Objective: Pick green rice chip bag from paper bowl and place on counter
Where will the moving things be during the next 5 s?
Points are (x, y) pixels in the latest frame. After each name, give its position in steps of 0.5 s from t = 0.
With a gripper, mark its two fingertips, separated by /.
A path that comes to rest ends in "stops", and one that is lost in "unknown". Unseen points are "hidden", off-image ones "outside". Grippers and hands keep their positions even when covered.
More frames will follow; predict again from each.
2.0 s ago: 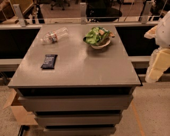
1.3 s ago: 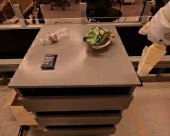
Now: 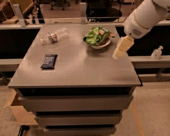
green rice chip bag: (98, 36) (98, 36) (98, 36) (98, 36) (98, 36) (98, 36) (98, 36) (98, 36) (98, 36) (98, 35) (98, 30)
robot gripper: (115, 57)/(123, 24) (108, 53)/(114, 20) (99, 50)/(104, 16) (91, 50)/(95, 16) (89, 51)/(92, 18) (89, 52)/(92, 20) (89, 53)/(92, 22) (90, 50)/(93, 26) (91, 46)/(93, 32) (92, 42)/(93, 33) (92, 36)/(93, 28)

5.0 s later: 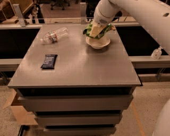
green rice chip bag: (98, 30) (96, 25) (94, 25) (93, 29) (90, 33) (84, 43) (79, 55) (80, 59) (81, 62) stops
robot gripper: (92, 36)/(93, 28) (91, 31)/(92, 22) (90, 32)/(90, 22) (90, 35)/(90, 24) (89, 41)/(87, 28) (85, 52)/(81, 38) (83, 64)/(78, 49) (85, 68)/(79, 53) (87, 71)/(81, 57) (85, 70)/(80, 56) (88, 74)/(78, 47)

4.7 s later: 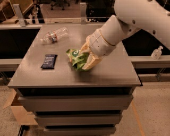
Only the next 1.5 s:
green rice chip bag: (80, 59) (82, 62) stops
robot gripper: (84, 69)/(79, 55) (91, 77)/(77, 43) (101, 78)/(86, 39) (112, 77)/(99, 38)

